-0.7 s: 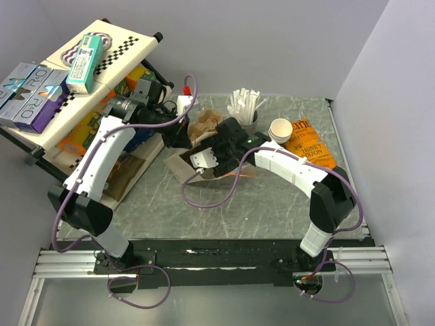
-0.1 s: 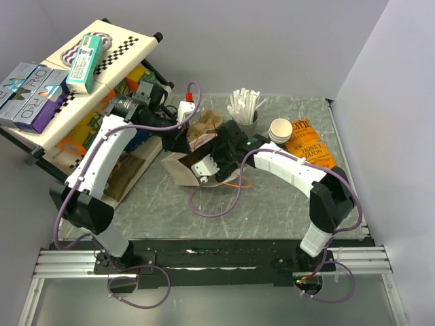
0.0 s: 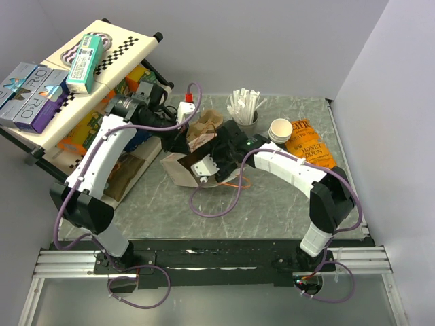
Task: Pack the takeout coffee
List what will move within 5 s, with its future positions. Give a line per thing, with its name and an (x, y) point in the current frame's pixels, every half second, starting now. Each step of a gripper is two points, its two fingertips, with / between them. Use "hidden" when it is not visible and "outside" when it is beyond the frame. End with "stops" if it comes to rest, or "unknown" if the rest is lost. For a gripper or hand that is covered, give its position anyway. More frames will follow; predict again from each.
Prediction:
coffee cup with black lid: hidden hidden hidden hidden hidden hidden (211, 153) (213, 151) (214, 154) (216, 158) (217, 162)
robot's left gripper: (191, 153)/(191, 153) (190, 154)/(190, 154) (191, 154)/(191, 154) (191, 154)/(191, 154) (191, 154)/(191, 154) (190, 154)/(190, 154) (191, 153)/(191, 153) (194, 153)/(194, 153) (195, 153)/(195, 153) (192, 149)/(192, 149) (188, 144)/(189, 147)
robot's right gripper: (219, 165)/(209, 148) (218, 164)/(207, 146) (215, 163)/(204, 146) (212, 164)/(201, 148) (212, 167)/(201, 151) (211, 165)/(200, 149) (221, 174)/(208, 155) (223, 173)/(211, 150) (222, 172)/(212, 154) (217, 163)/(209, 150) (211, 158)/(204, 141)

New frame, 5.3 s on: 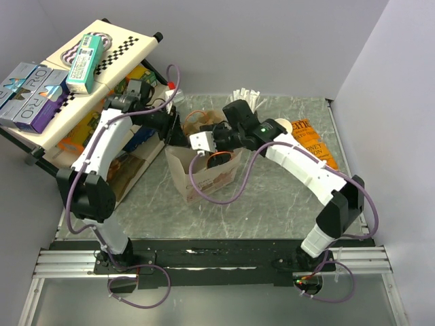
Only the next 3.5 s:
white wrapped straw: (253, 112) (253, 112) (253, 112) (253, 112) (252, 113) (249, 121) (244, 130) (239, 140)
robot's left gripper: (188, 140)/(191, 145) (183, 119)/(190, 133) (176, 105)/(186, 123) (174, 106)/(186, 123) (172, 104)/(185, 121) (168, 104)/(182, 121) (154, 92)/(174, 109) (142, 92)/(164, 108)
robot's right gripper: (210, 157)/(205, 137) (233, 98)/(240, 86) (264, 93)/(271, 91) (258, 96)/(265, 95) (261, 99)/(265, 99) (269, 98)/(269, 98) (287, 83)/(287, 83) (274, 103)/(274, 103)

